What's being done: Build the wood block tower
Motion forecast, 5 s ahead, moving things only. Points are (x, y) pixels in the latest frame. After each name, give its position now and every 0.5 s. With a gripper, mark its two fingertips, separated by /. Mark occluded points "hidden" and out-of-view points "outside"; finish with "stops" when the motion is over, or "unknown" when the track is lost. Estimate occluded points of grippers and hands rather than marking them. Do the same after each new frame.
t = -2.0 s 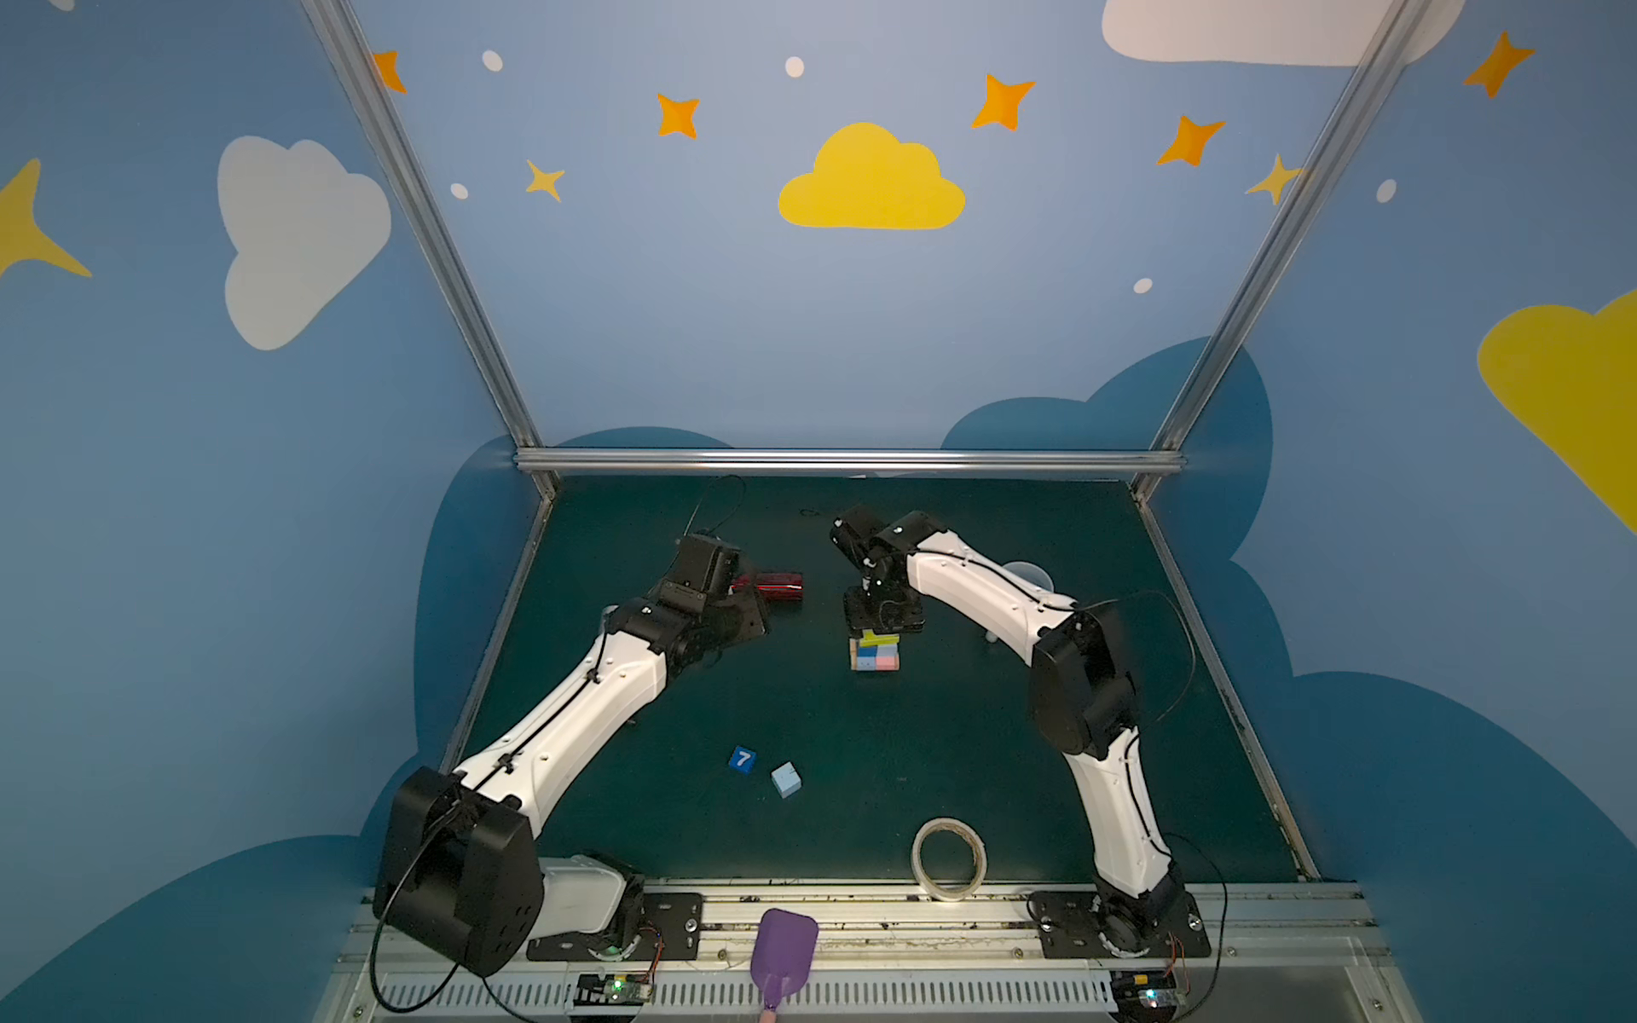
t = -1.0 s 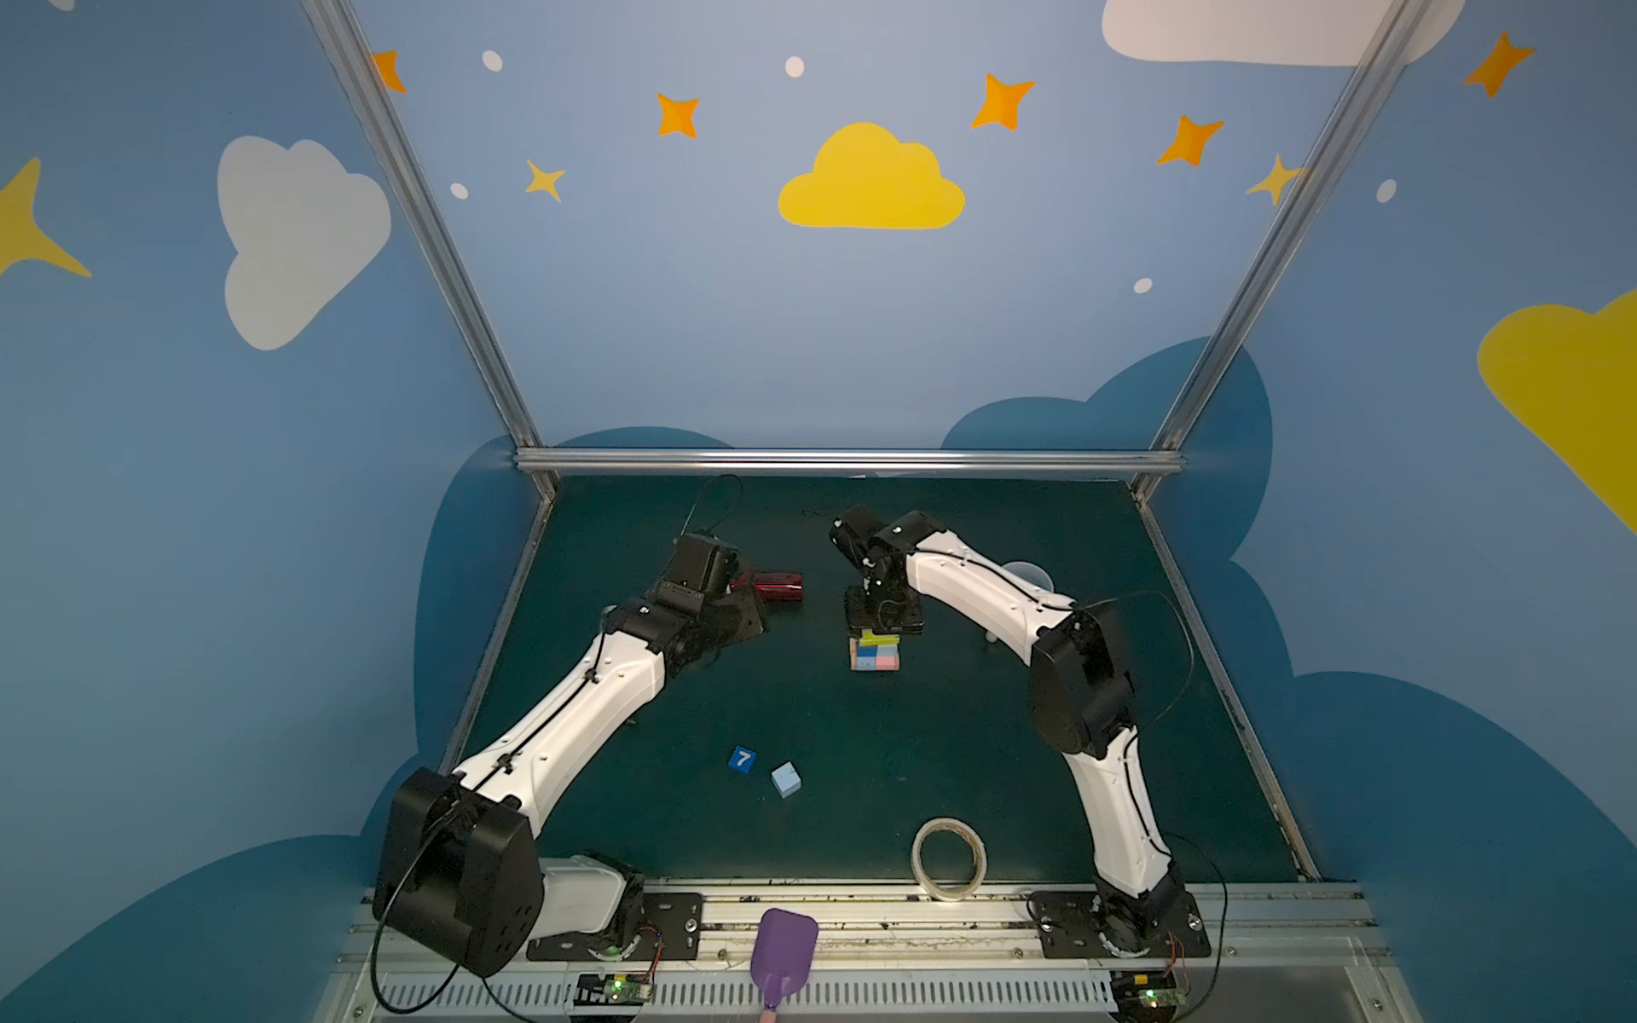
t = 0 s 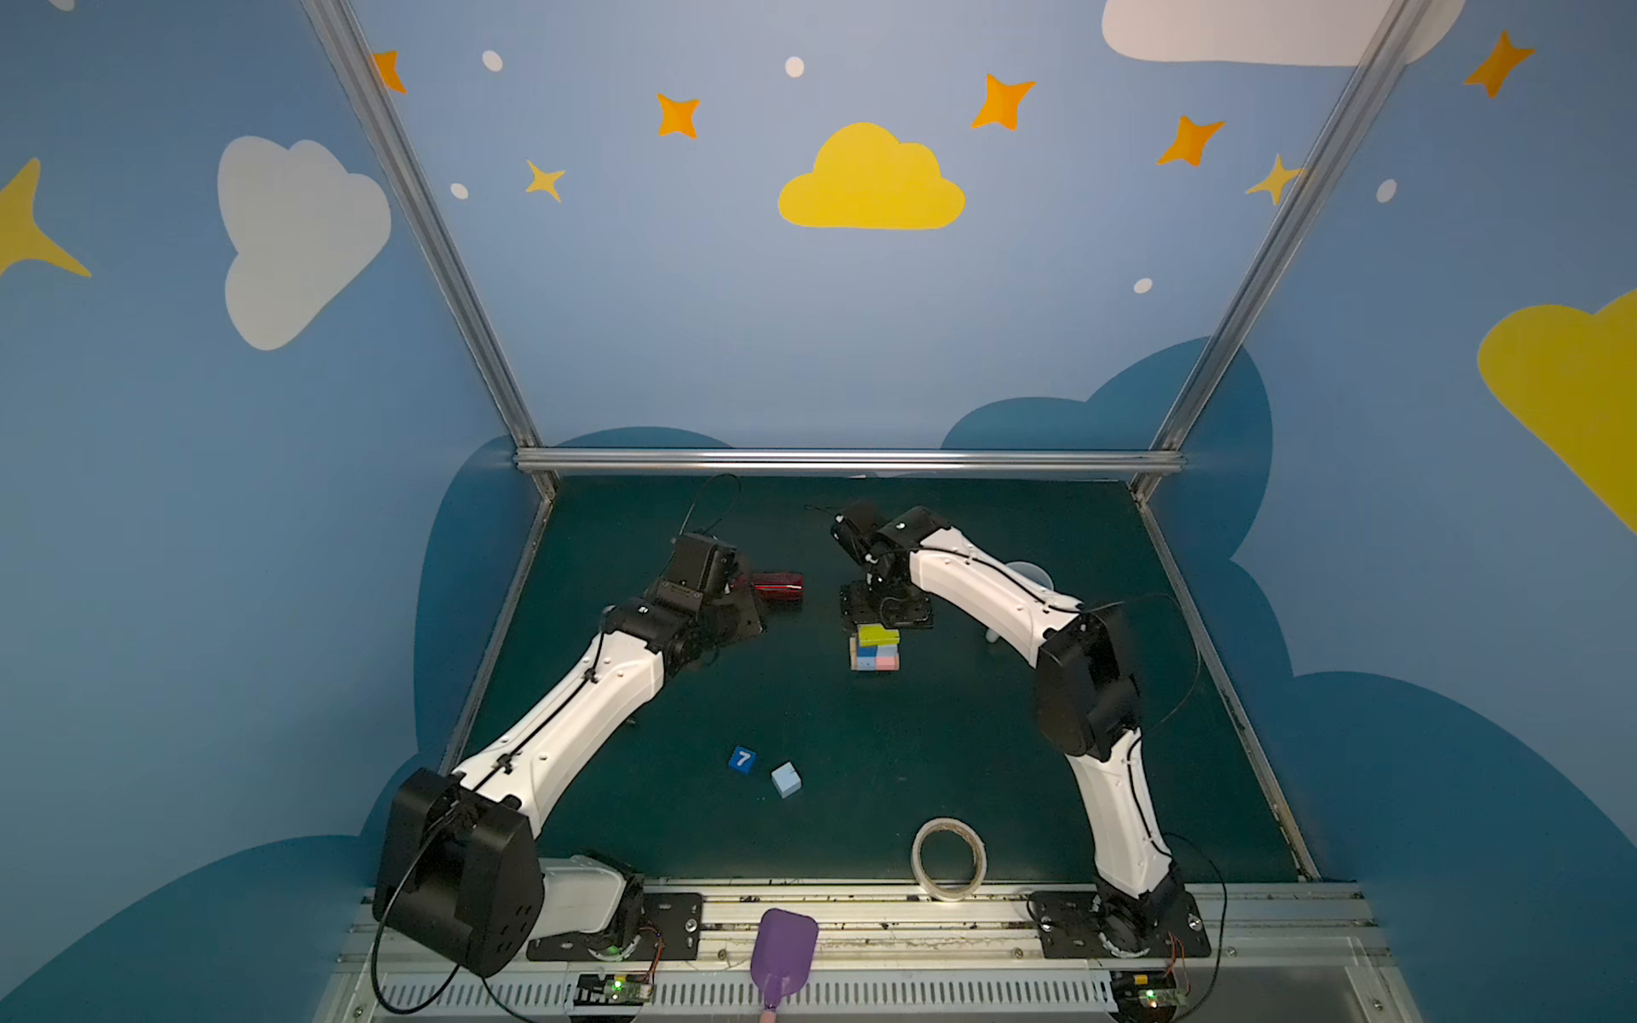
left gripper: (742, 624)/(752, 627) (742, 624)/(752, 627) (762, 629)/(770, 634) (795, 624)/(801, 632) stops
right gripper: (849, 624)/(913, 624) (883, 598)/(944, 601) (923, 609)/(954, 611) (918, 624)/(926, 629) (917, 624)/(922, 632) (912, 624)/(918, 632) stops

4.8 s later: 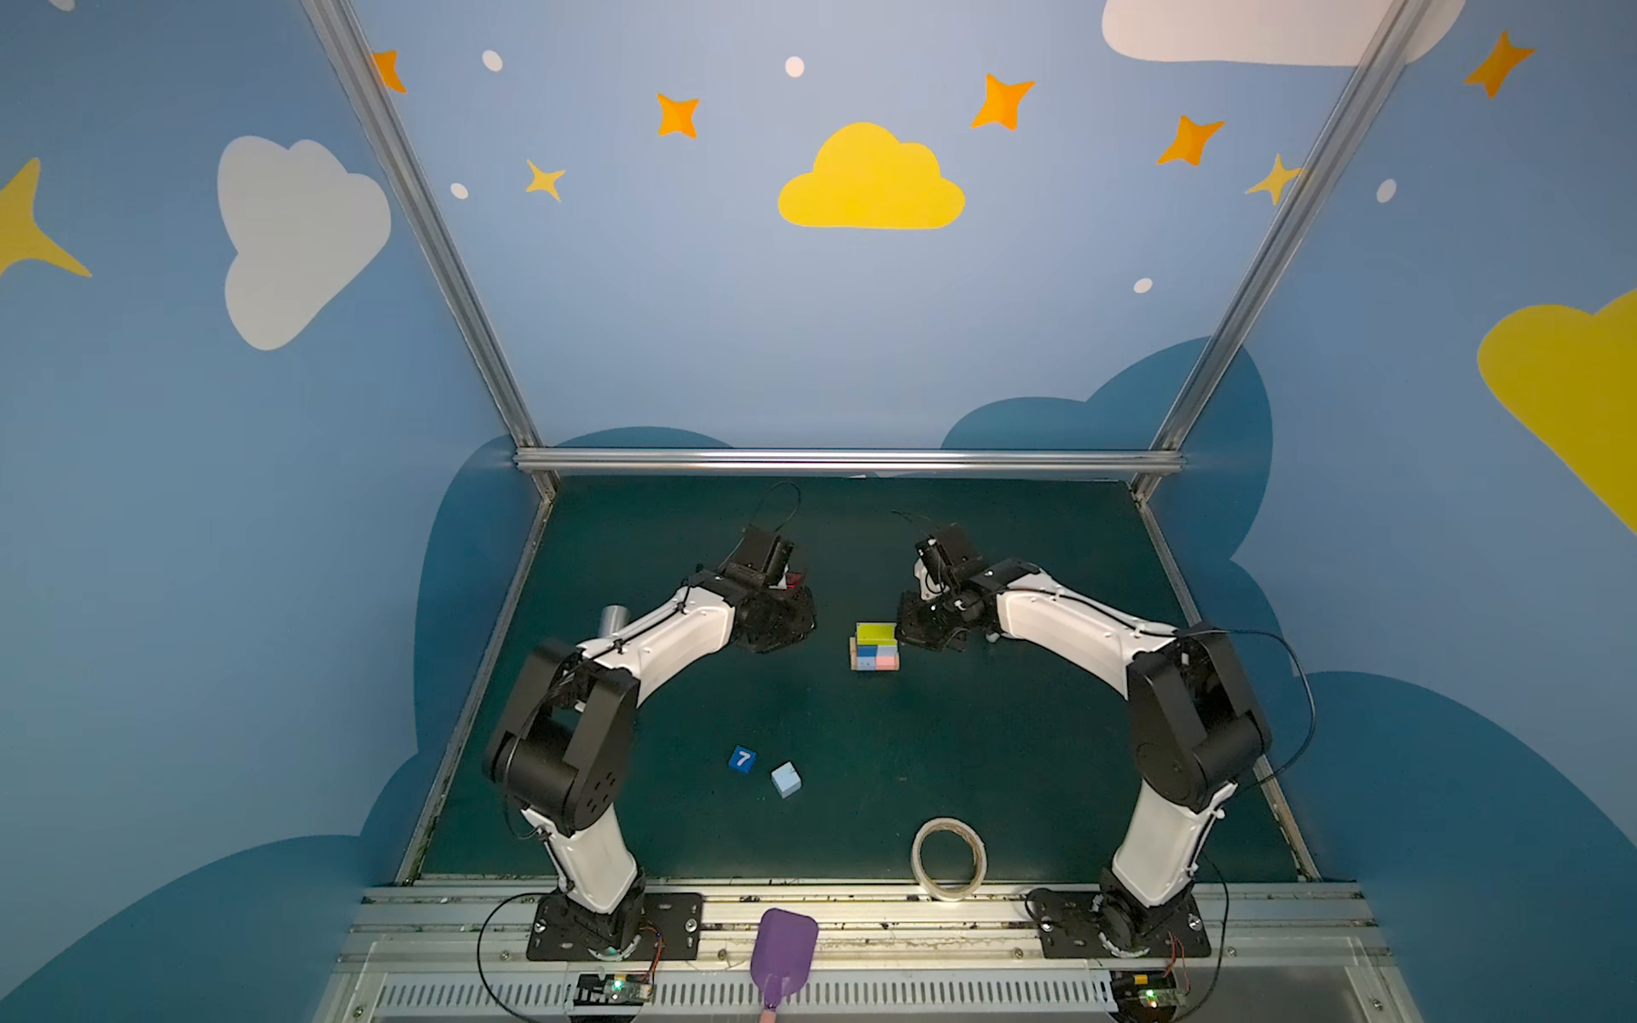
left gripper: (801, 624)/(806, 632) (801, 624)/(806, 632) (779, 660)/(792, 662) (758, 698)/(780, 696) (756, 741)/(790, 733) (763, 768)/(802, 758) (769, 775)/(806, 766) stops
right gripper: (898, 629)/(903, 637) (911, 629)/(916, 637) (940, 633)/(946, 643) (966, 634)/(971, 646) (974, 635)/(979, 648) stops

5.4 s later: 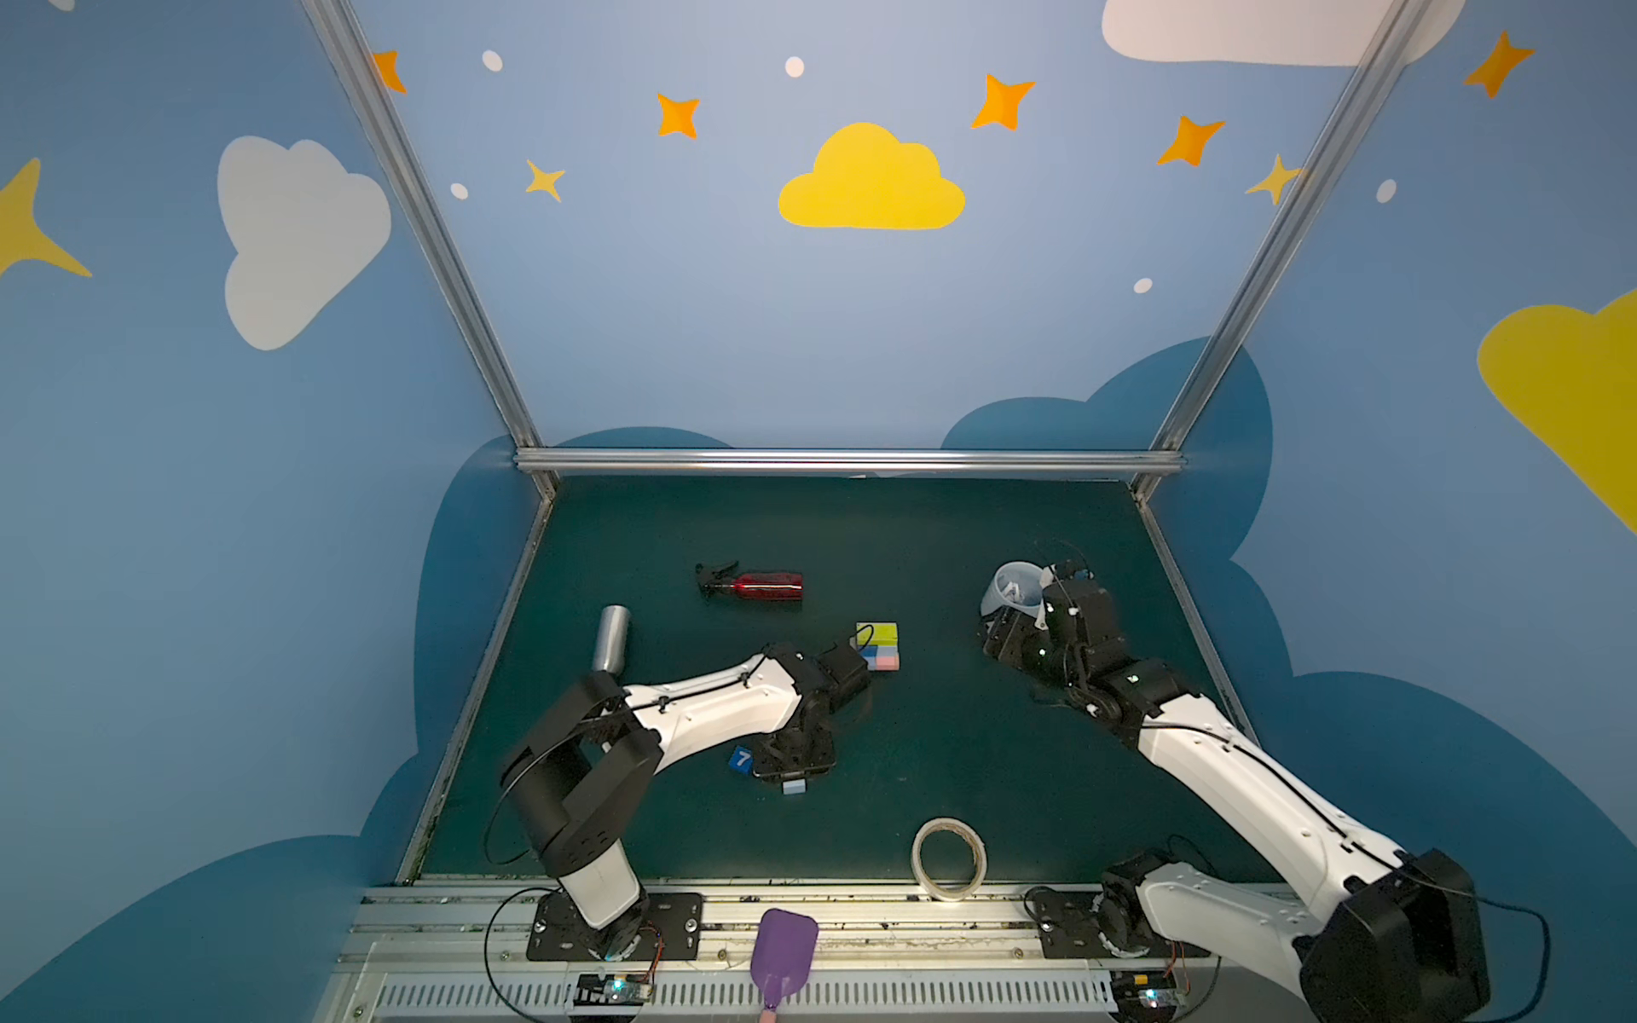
light blue cube: (793, 780) (793, 780) (793, 780) (793, 780) (810, 751) (825, 697) (850, 655) (874, 625) stops
left gripper: (775, 775)/(813, 775) (777, 777)/(811, 777) (780, 780)/(809, 780) (780, 778)/(808, 778) (797, 751)/(825, 751) (812, 697)/(841, 697) (837, 653)/(863, 653) (861, 623)/(887, 623) stops

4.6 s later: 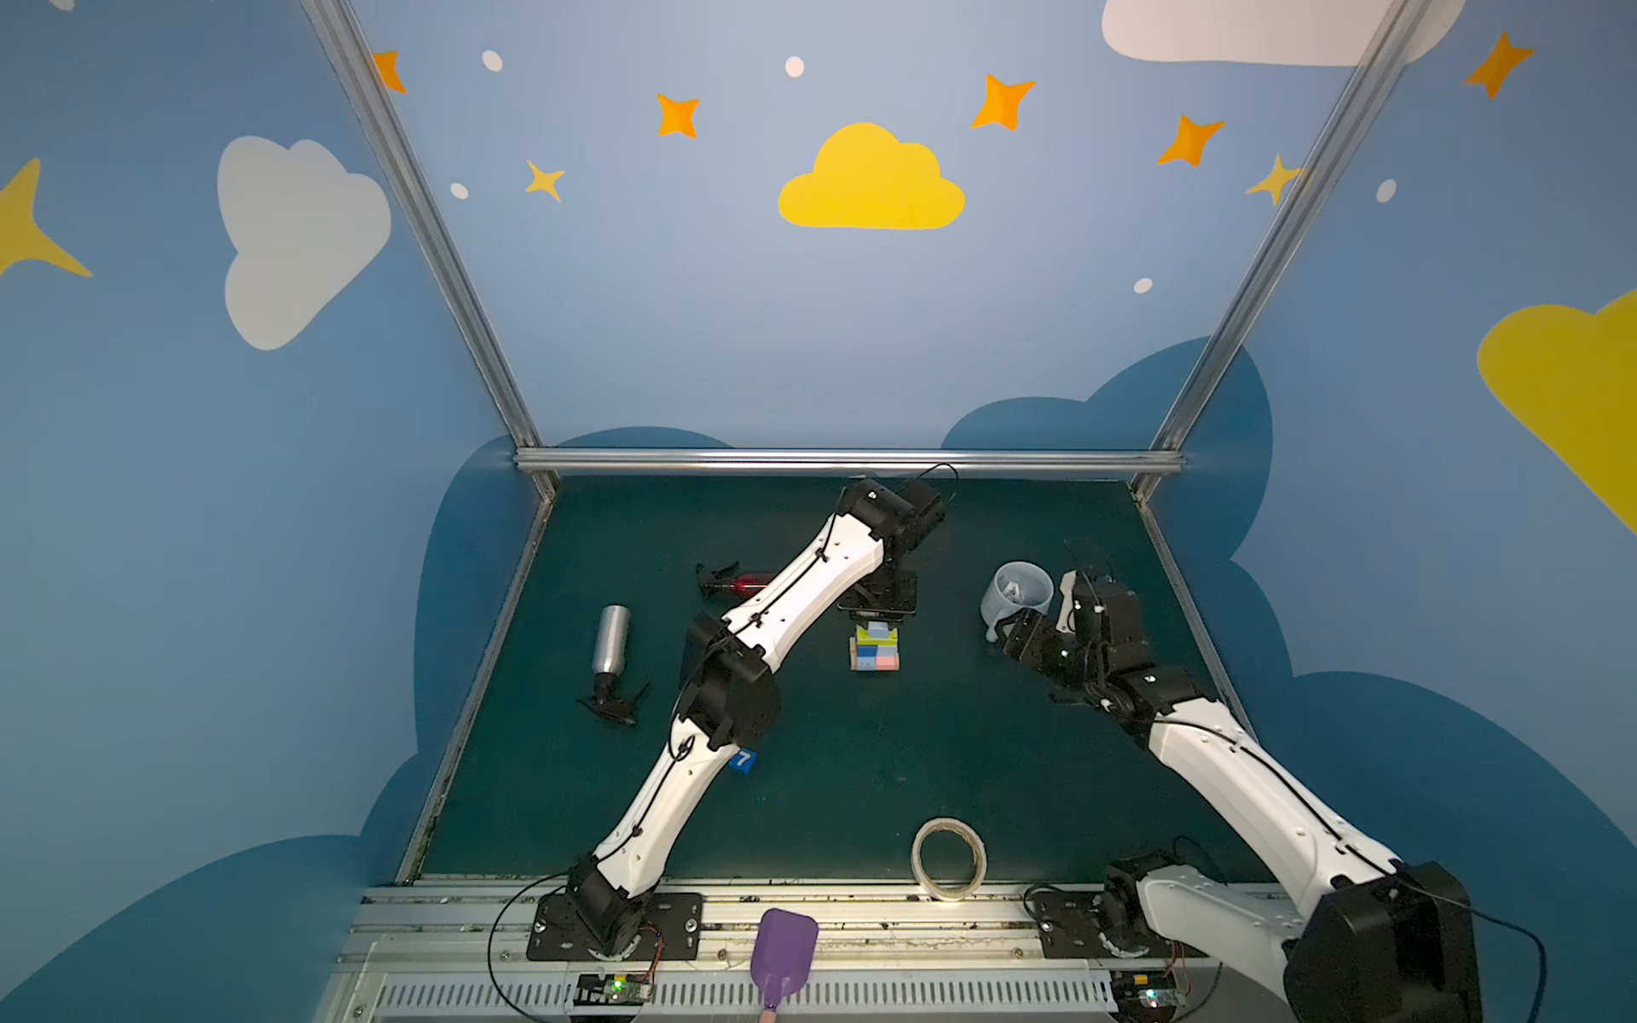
left gripper: (864, 619)/(890, 619) (864, 619)/(890, 619) (864, 619)/(890, 619) (864, 620)/(890, 620) (864, 621)/(890, 621) (864, 621)/(890, 621) (864, 621)/(890, 621) (864, 621)/(890, 621) (860, 621)/(895, 621) (857, 608)/(899, 608) (850, 586)/(893, 586)

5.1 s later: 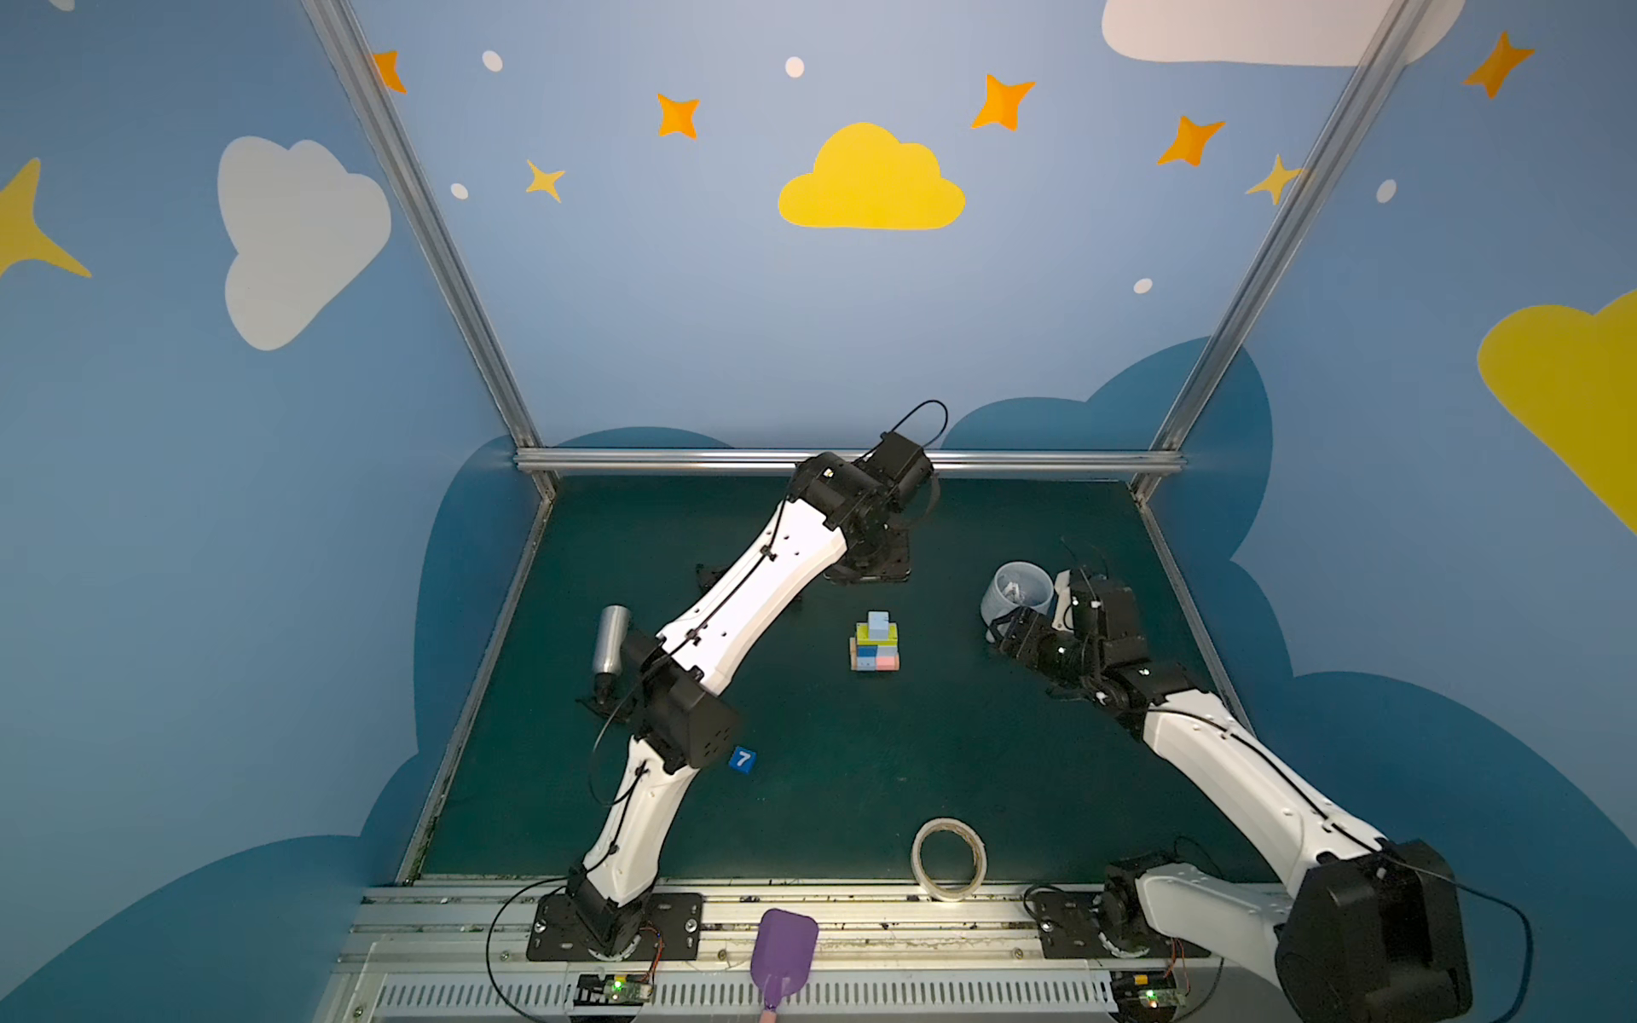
left gripper: (847, 581)/(890, 581) (780, 611)/(821, 609) (724, 614)/(760, 616) (655, 626)/(675, 620) (589, 650)/(607, 627) (566, 663)/(583, 640) (542, 676)/(558, 653) (530, 683)/(544, 660) (527, 685)/(540, 662) (517, 687)/(530, 666) (514, 688)/(525, 668)
right gripper: (1000, 632)/(1005, 644) (1003, 624)/(1013, 647) (941, 621)/(962, 657) (842, 710)/(867, 738) (774, 745)/(802, 765) (756, 749)/(783, 767) (738, 753)/(764, 769) (730, 754)/(756, 770) (731, 752)/(754, 768) (757, 750)/(782, 750) (770, 755)/(796, 748)

